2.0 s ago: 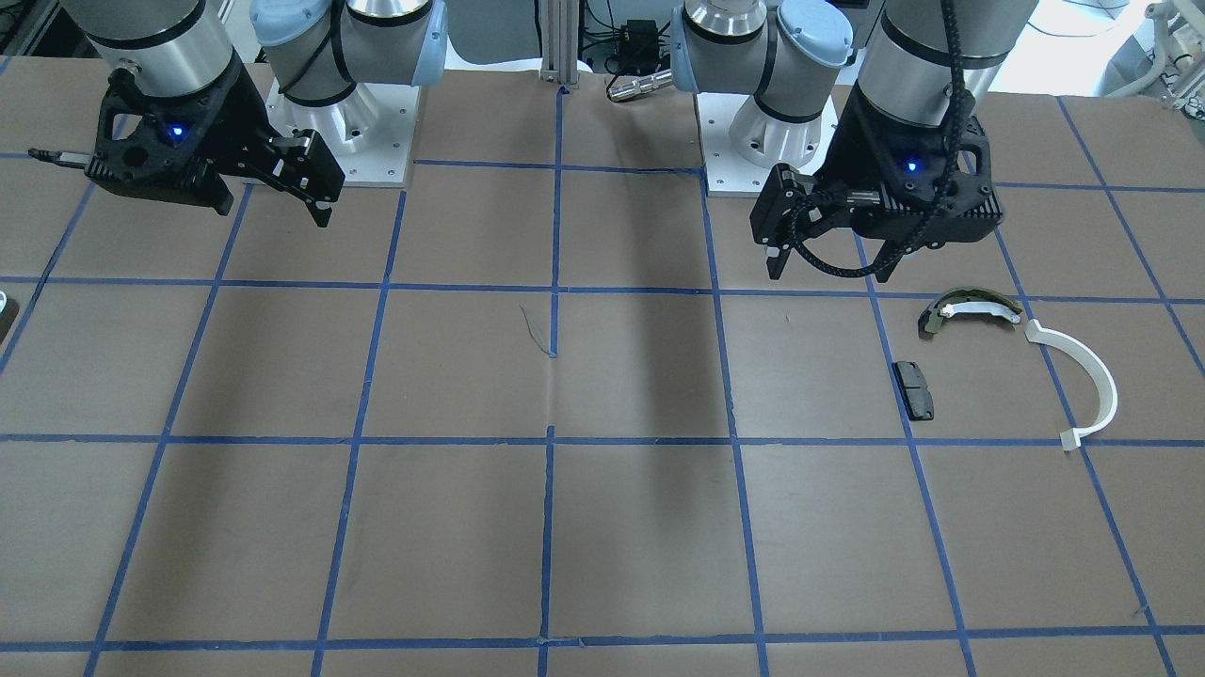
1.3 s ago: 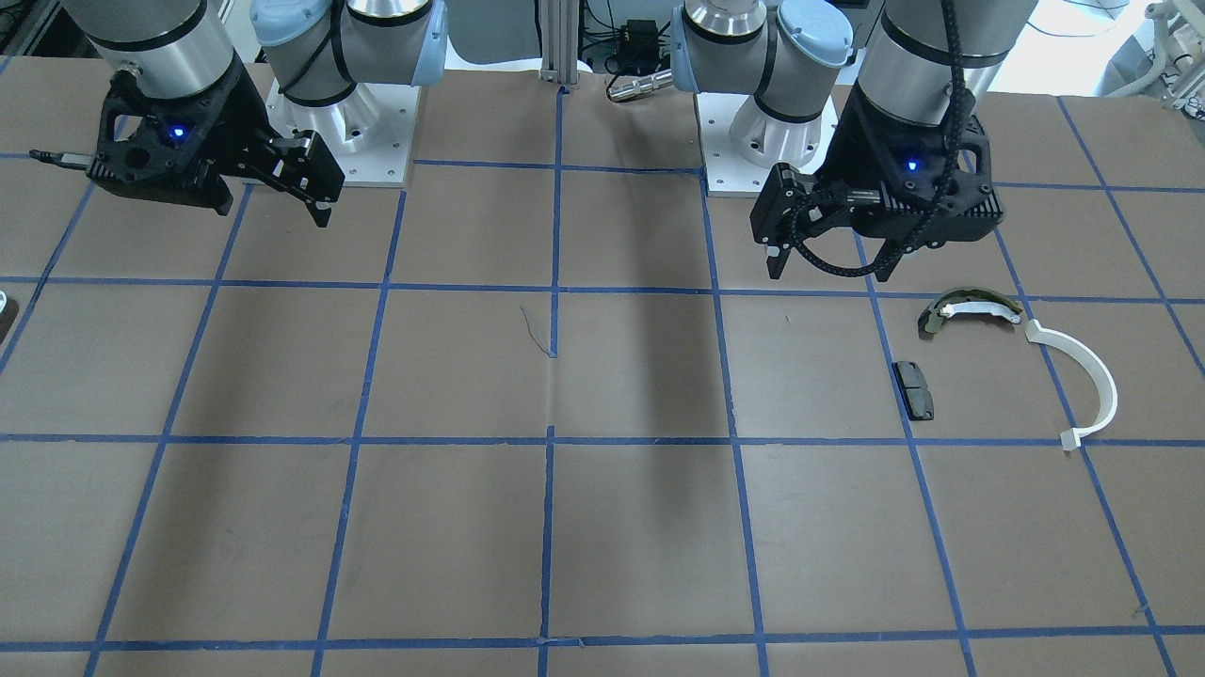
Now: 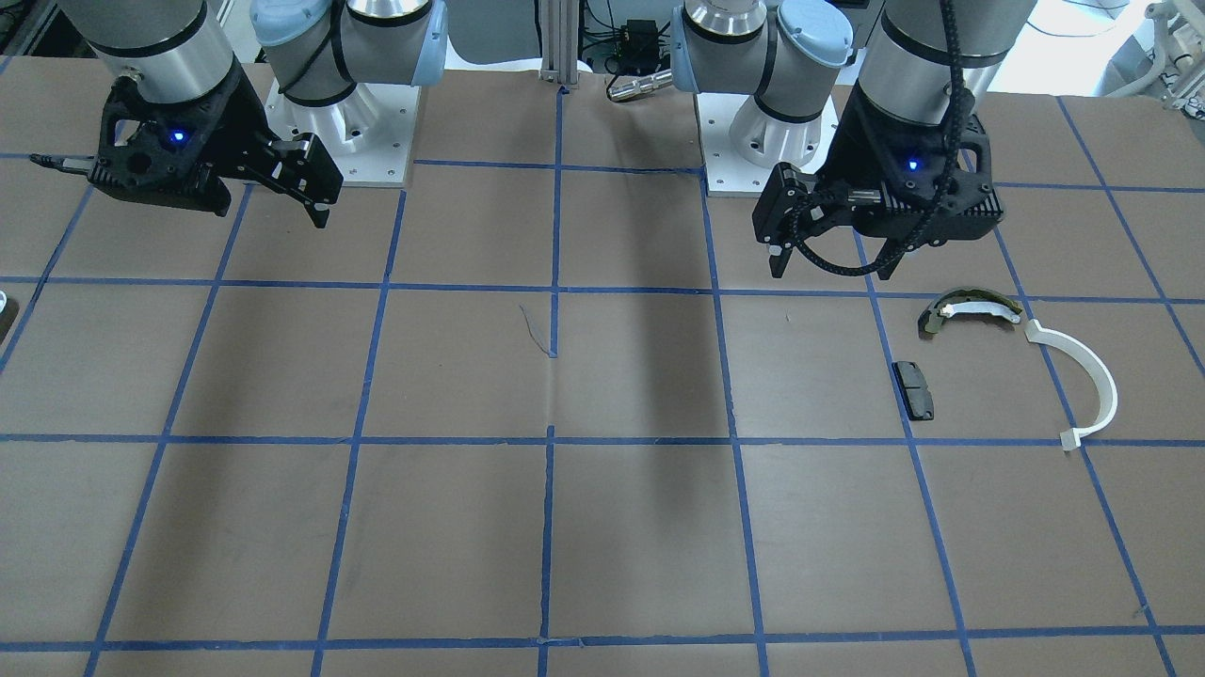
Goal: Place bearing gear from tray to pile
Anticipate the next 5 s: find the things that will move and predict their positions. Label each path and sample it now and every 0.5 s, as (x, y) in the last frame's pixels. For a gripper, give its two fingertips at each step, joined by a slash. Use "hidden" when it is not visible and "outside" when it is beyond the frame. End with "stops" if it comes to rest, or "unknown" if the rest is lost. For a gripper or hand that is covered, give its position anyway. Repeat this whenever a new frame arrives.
robot's right gripper: (321, 221)/(231, 209) (311, 226)/(221, 212) (152, 239)/(64, 214) outside outside outside outside outside outside outside outside

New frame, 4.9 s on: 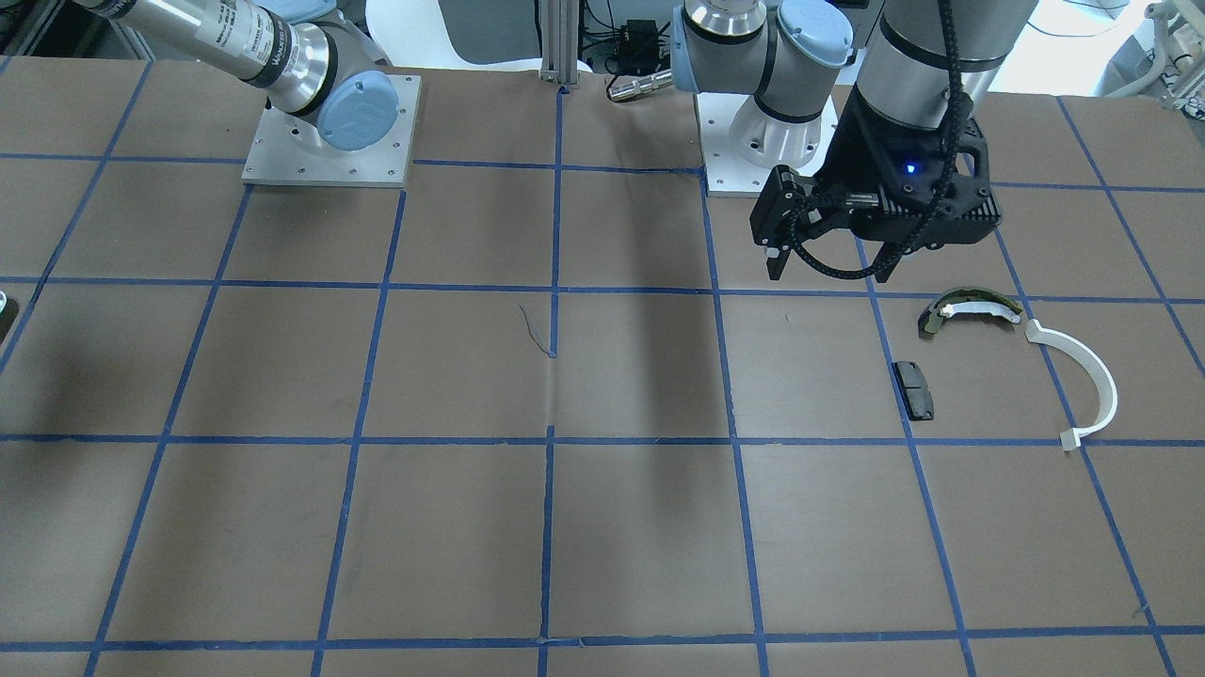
robot's left gripper: (872, 277)/(776, 274) (874, 277)/(777, 275) (873, 276)/(776, 273) (872, 274)/(775, 270) (870, 275)/(773, 271) (869, 275)/(773, 271) (869, 276)/(772, 272) (858, 280)/(765, 276) (844, 282)/(753, 278) (740, 314)/(660, 307) (665, 360)/(597, 355)
robot's right gripper: outside outside outside outside (258, 448)/(239, 442) (486, 408)/(469, 402) (581, 379)/(566, 374) (612, 371)/(588, 363) (546, 392)/(484, 369) (360, 396)/(298, 367) (166, 371)/(98, 349)

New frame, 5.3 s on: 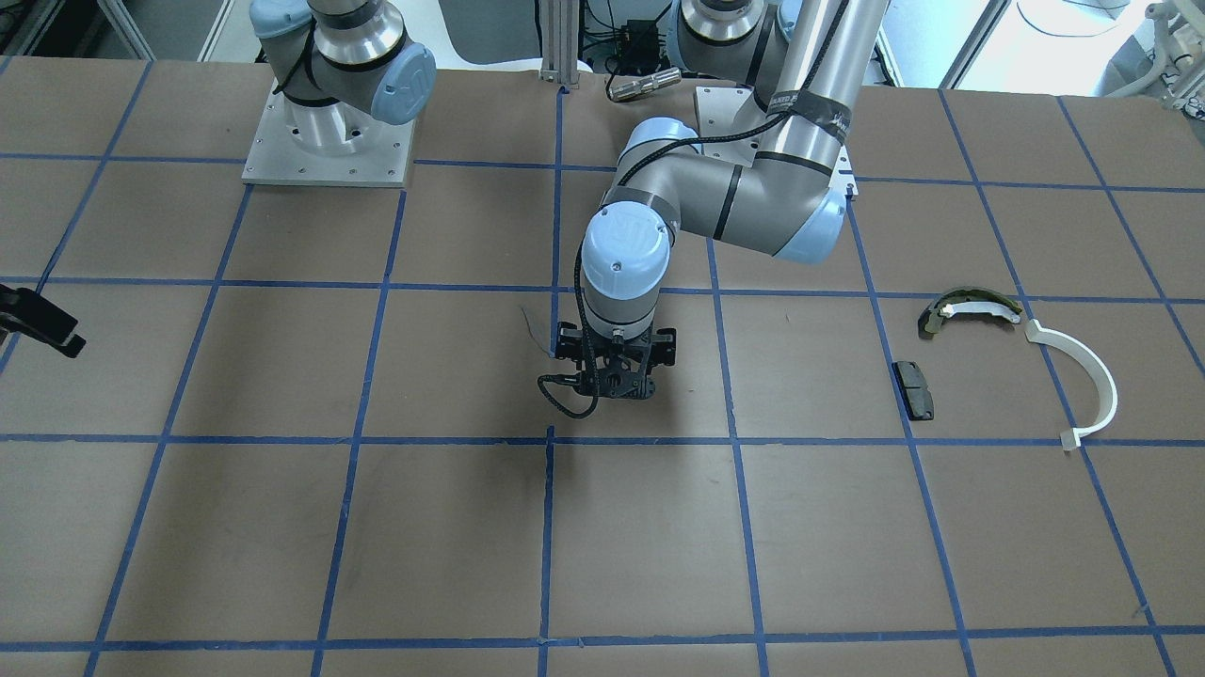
robot's left gripper: (645, 368)/(582, 364) (634, 372)/(578, 368) (616, 373)/(595, 372) (618, 383)/(602, 382) (756, 424)/(738, 424) (940, 411)/(922, 409) (981, 415)/(964, 413) (993, 417)/(965, 413) (1032, 409)/(960, 399) (996, 380)/(917, 377) (901, 327)/(812, 328)
robot's right gripper: (80, 349)/(10, 330) outside outside outside outside outside outside outside outside outside outside

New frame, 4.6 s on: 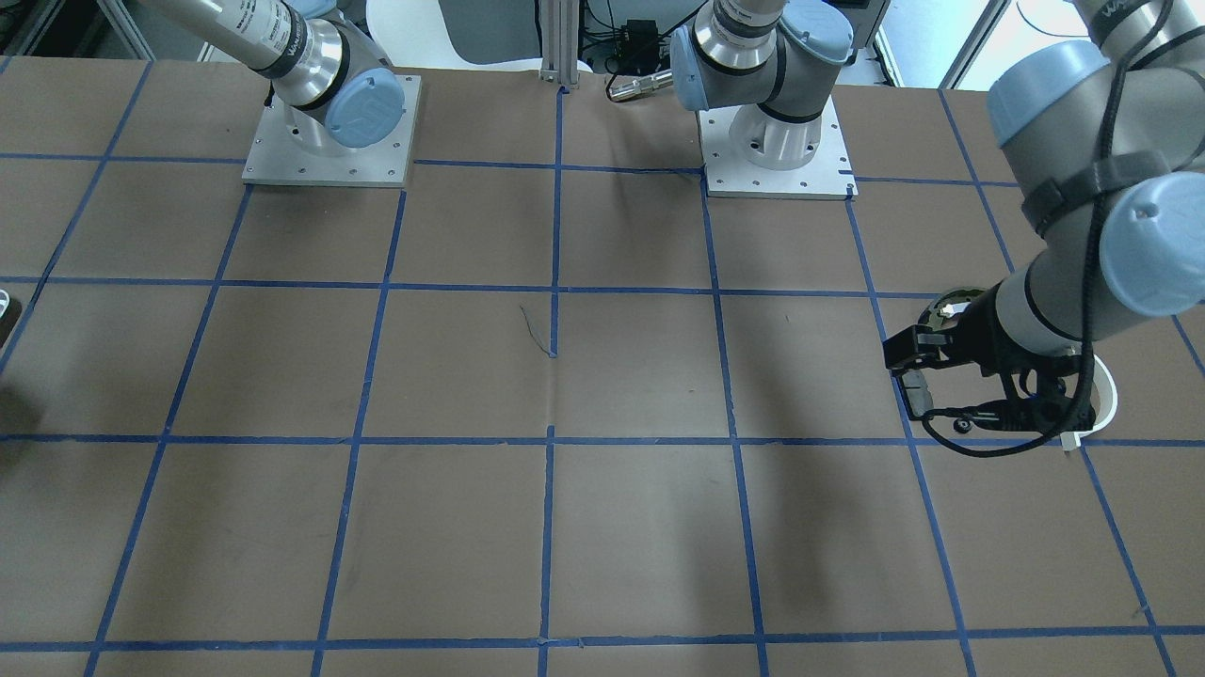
robot's left gripper: (976, 369)/(895, 369) (890, 312)/(799, 311) (878, 290)/(786, 288) (873, 298)/(780, 296) (873, 295)/(780, 293) (872, 294)/(779, 292) (869, 297)/(777, 294) (834, 303)/(747, 301) (705, 322)/(633, 323) (652, 346)/(591, 349) (629, 356)/(585, 357)
robot's right gripper: outside outside (119, 417)/(102, 412) (390, 426)/(375, 417) (542, 376)/(528, 368) (595, 359)/(582, 351) (608, 366)/(578, 350) (529, 409)/(472, 380) (337, 367)/(269, 343) (272, 275)/(191, 256) (267, 250)/(183, 232)

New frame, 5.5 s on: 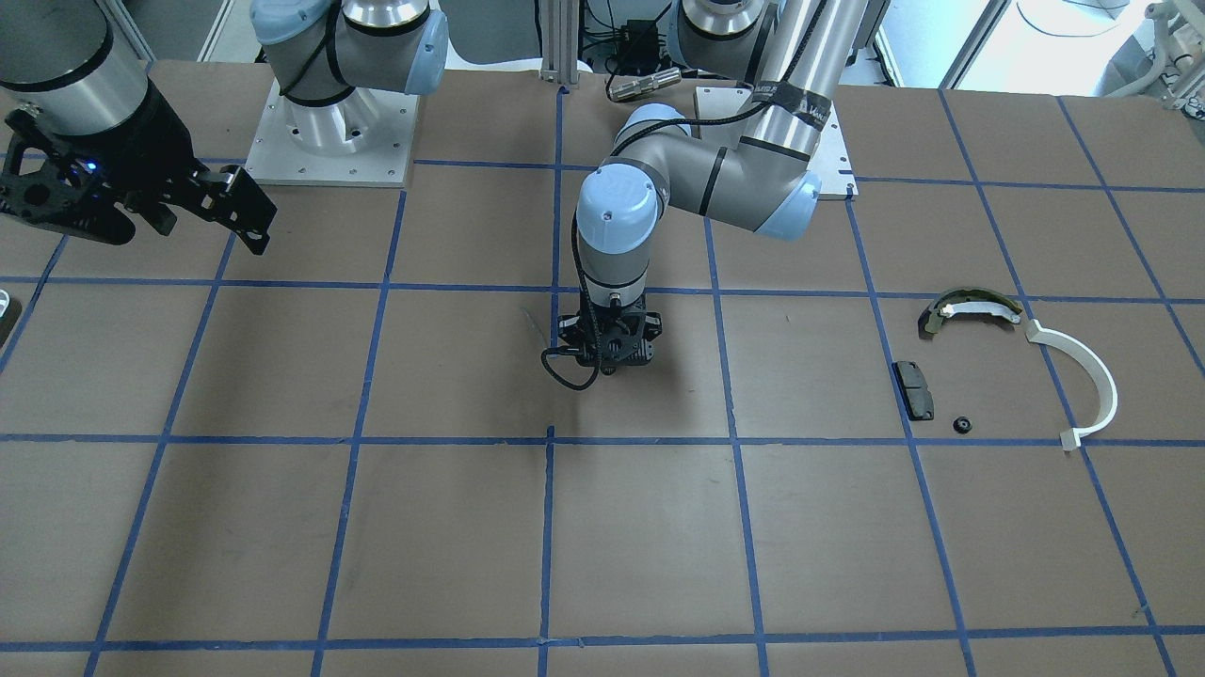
robot's left gripper: (613, 360)/(599, 361) (627, 368)/(613, 369) (765, 390)/(749, 390) (912, 380)/(896, 377) (990, 390)/(975, 387) (1005, 392)/(990, 390) (1015, 393)/(984, 387) (1042, 381)/(971, 371) (1011, 329)/(933, 324) (883, 240)/(793, 239) (833, 240)/(740, 240)
robot's right gripper: (260, 246)/(175, 227) (272, 240)/(182, 224) (328, 231)/(237, 224) (347, 225)/(256, 226) (348, 225)/(258, 227) (340, 225)/(249, 225) stops

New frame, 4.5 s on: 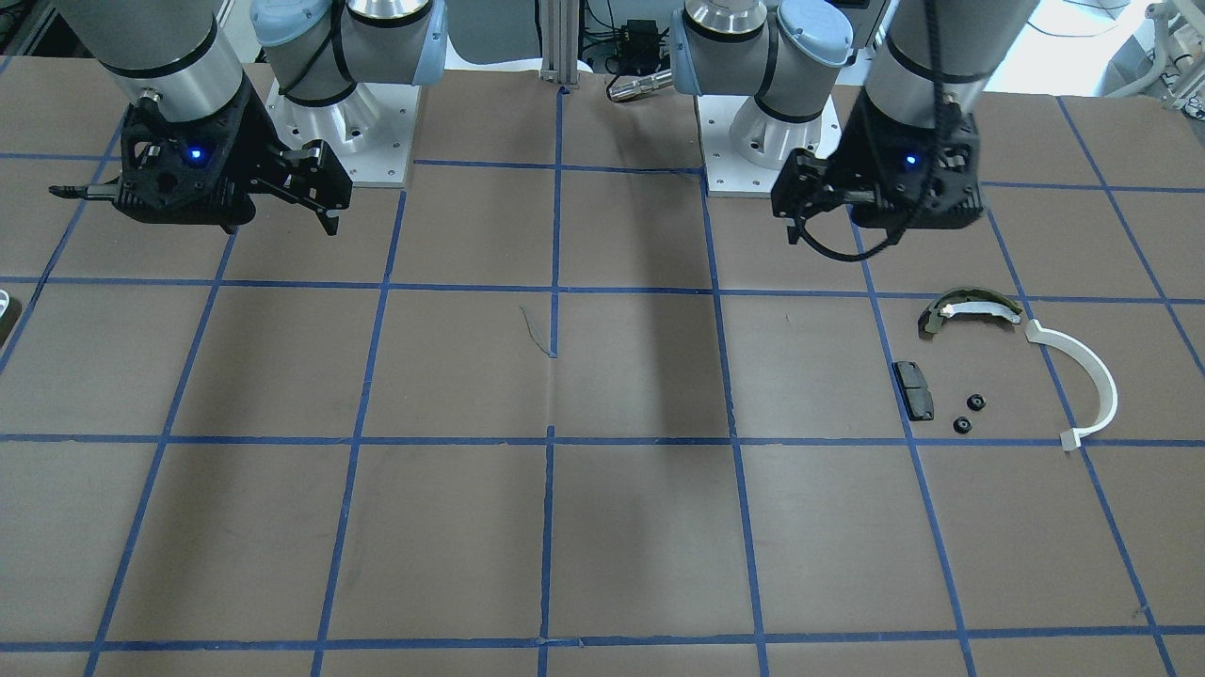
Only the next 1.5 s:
robot's left gripper: (888, 242)/(799, 241) (833, 239)/(740, 239) stops

